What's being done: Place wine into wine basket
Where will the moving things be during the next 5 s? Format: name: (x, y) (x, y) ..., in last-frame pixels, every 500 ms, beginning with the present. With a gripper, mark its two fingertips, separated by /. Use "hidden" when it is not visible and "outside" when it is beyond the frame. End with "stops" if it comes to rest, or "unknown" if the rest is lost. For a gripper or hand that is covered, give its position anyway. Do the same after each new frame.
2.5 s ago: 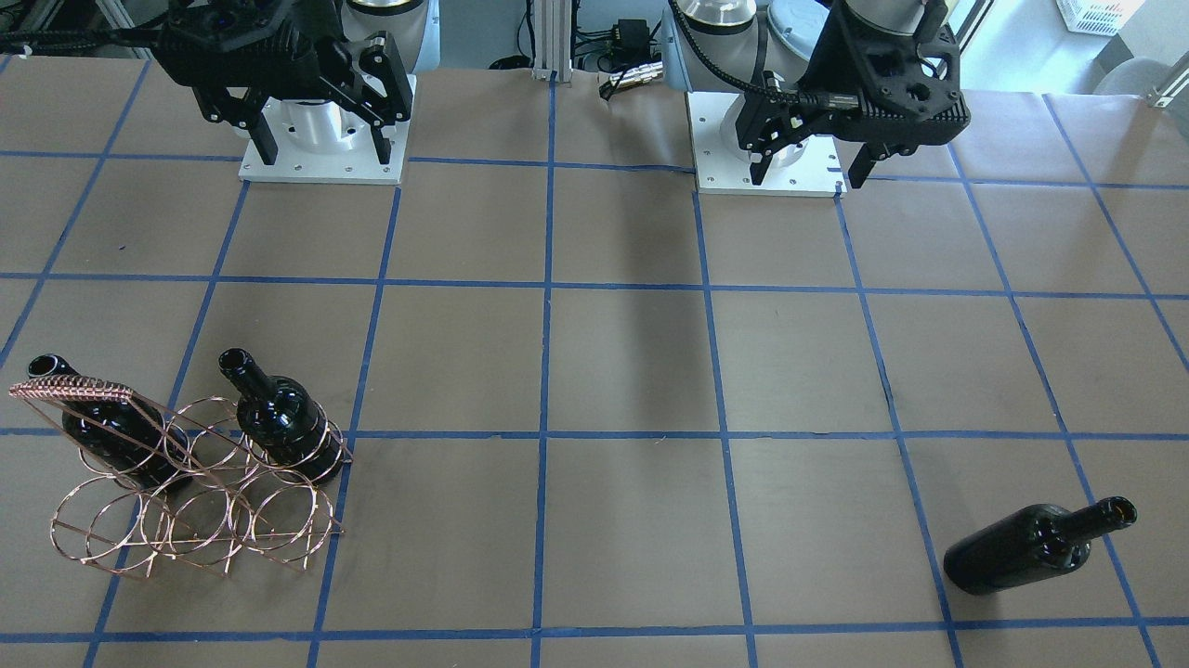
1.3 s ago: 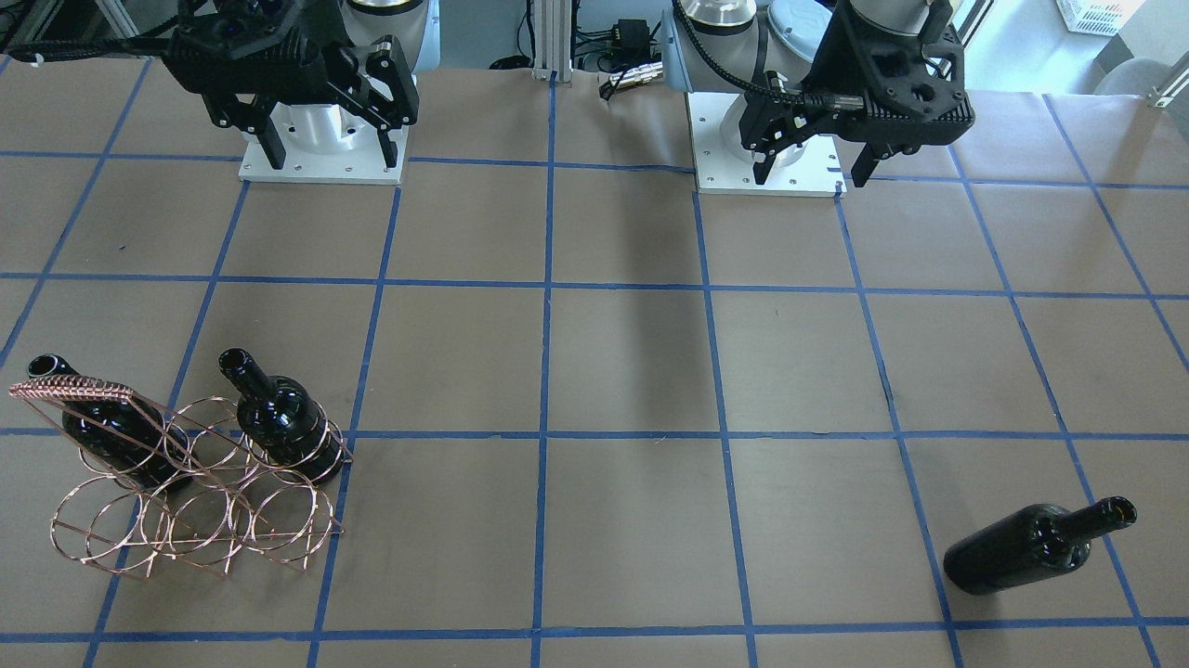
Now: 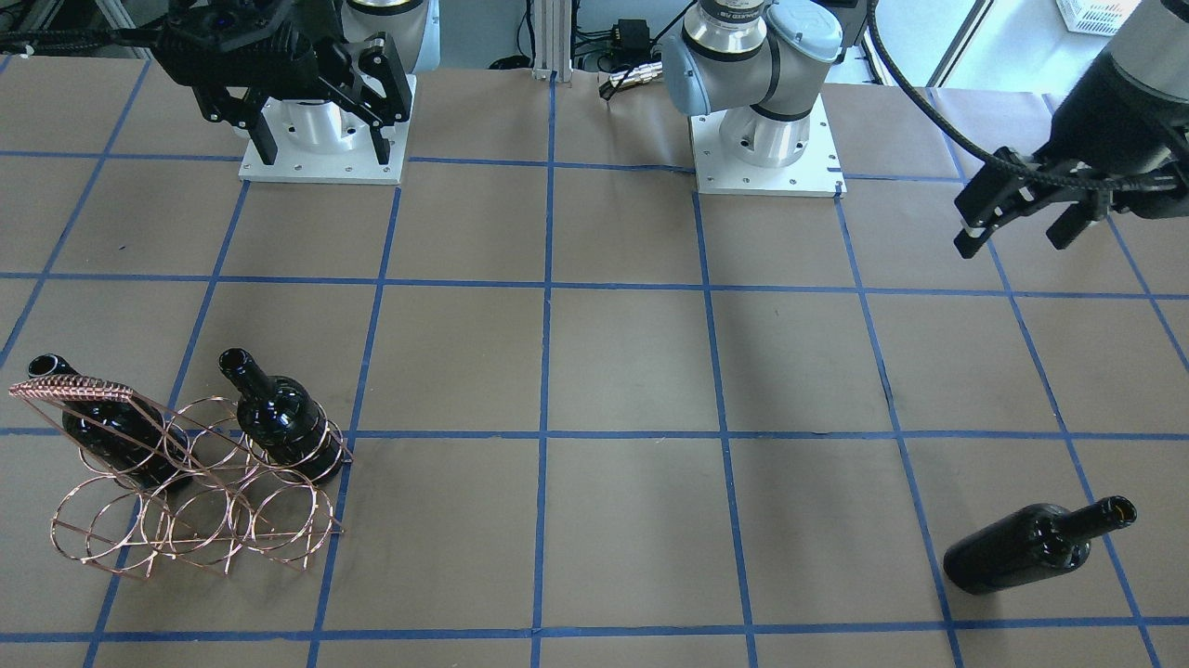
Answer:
dark wine bottle: (1031, 546) (1031, 546) (1031, 546) (1031, 546) (1031, 546) (1031, 546) (1030, 544) (1021, 532) (966, 509) (850, 471) (733, 434)
robot's left gripper: (1047, 245)/(961, 253) (1131, 355)/(1044, 363) (1169, 455)/(1083, 461) (1153, 525)/(1072, 528) (1136, 539)/(1060, 542) (1113, 537)/(1060, 539) (1097, 532)/(1059, 533) (1087, 529)/(1059, 529) (1061, 501)/(1030, 499) (915, 455)/(882, 455) (774, 406)/(743, 408)

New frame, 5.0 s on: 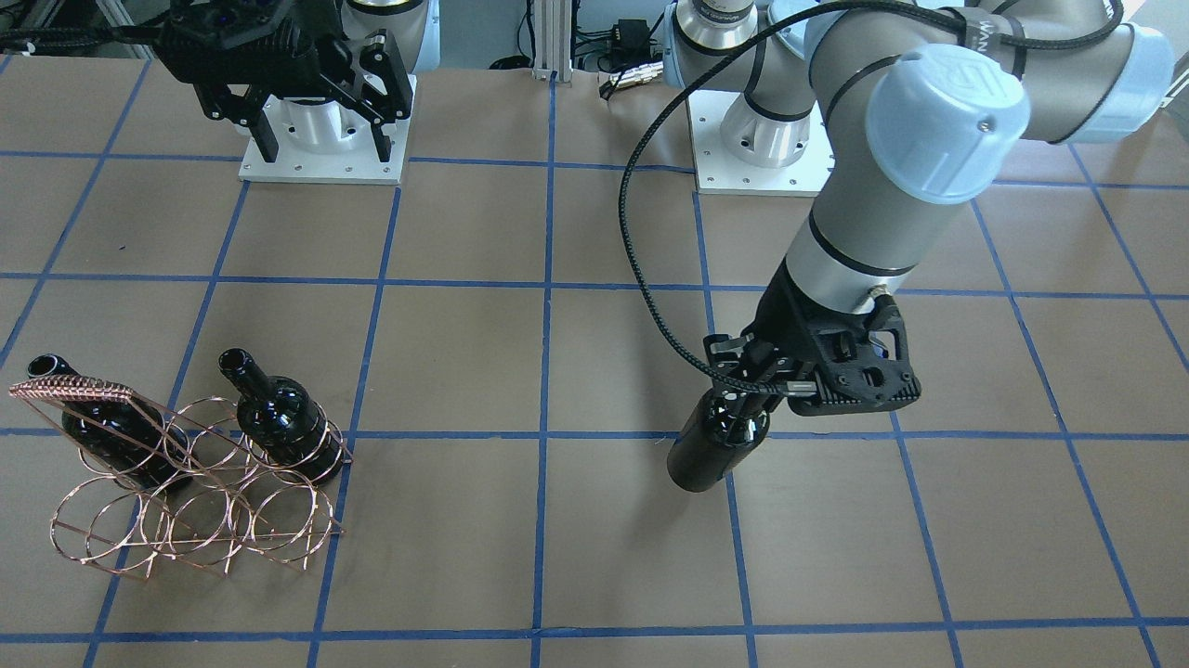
dark wine bottle: (723, 430) (655, 415) (610, 395) (593, 383) (590, 380) (587, 377) (584, 374) stops
robot's left gripper: (766, 405)/(734, 407) (685, 387)/(654, 388) (629, 360)/(598, 361) (613, 350)/(584, 350) (608, 348)/(580, 348) (608, 349)/(580, 349) (609, 350)/(577, 350) (638, 327)/(559, 327) (696, 298)/(608, 296) (872, 284)/(777, 280) (924, 245)/(826, 244)
robot's right gripper: (383, 159)/(278, 158) (382, 159)/(277, 158) (381, 159)/(276, 158) (382, 159)/(277, 158) (383, 158)/(278, 158) (384, 158)/(279, 158) (385, 159)/(280, 159) (385, 159)/(280, 159) (397, 177)/(298, 174) (493, 278)/(400, 271) (622, 331)/(534, 320)

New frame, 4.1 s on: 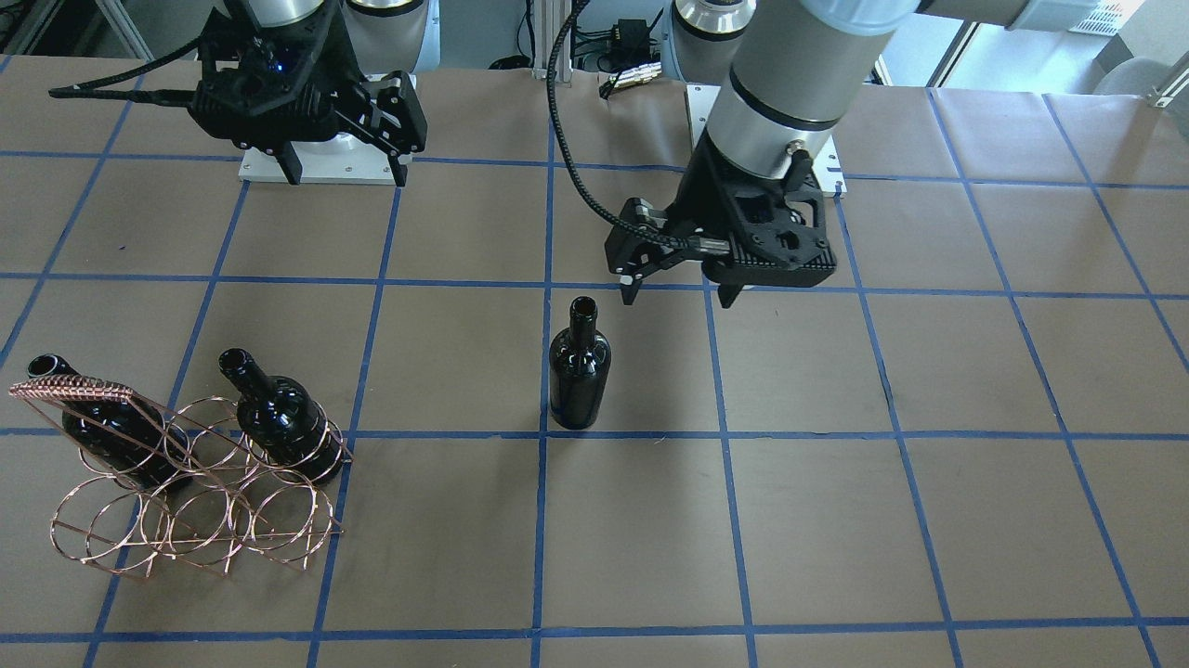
dark wine bottle: (580, 369) (580, 369) (580, 369) (580, 369) (580, 369) (580, 369) (580, 369) (576, 364) (569, 353) (559, 340) (426, 242)
robot's left gripper: (717, 300)/(628, 297) (888, 277)/(791, 273) (924, 242)/(825, 241) (886, 220)/(789, 216) (871, 208)/(775, 203) stops
robot's right gripper: (401, 185)/(304, 182) (516, 289)/(423, 281) (623, 333)/(536, 322) (618, 338)/(542, 330) (600, 339)/(561, 335) (591, 337)/(567, 334) (612, 333)/(555, 327) (602, 325)/(560, 321) (598, 324)/(567, 321) (574, 288)/(545, 285) (435, 178)/(402, 179)

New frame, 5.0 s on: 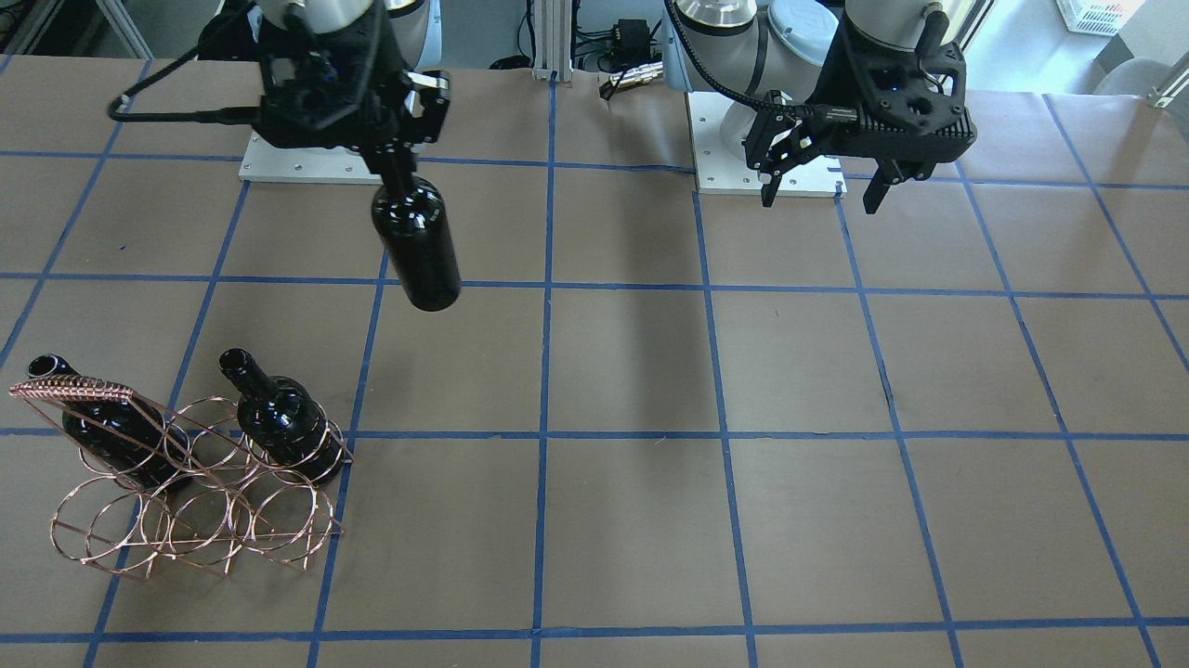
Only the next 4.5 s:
dark wine bottle: (414, 234) (310, 272) (207, 310) (159, 346) (174, 378) (188, 411) (193, 421) stops
robot's right gripper: (413, 171)/(380, 172) (184, 151)/(146, 155) (124, 228)/(83, 232) (120, 300)/(80, 305) (136, 320)/(98, 326) (146, 355)/(109, 362) (157, 367)/(107, 377) (159, 276)/(41, 290) (268, 158)/(150, 156) (322, 159)/(211, 156)

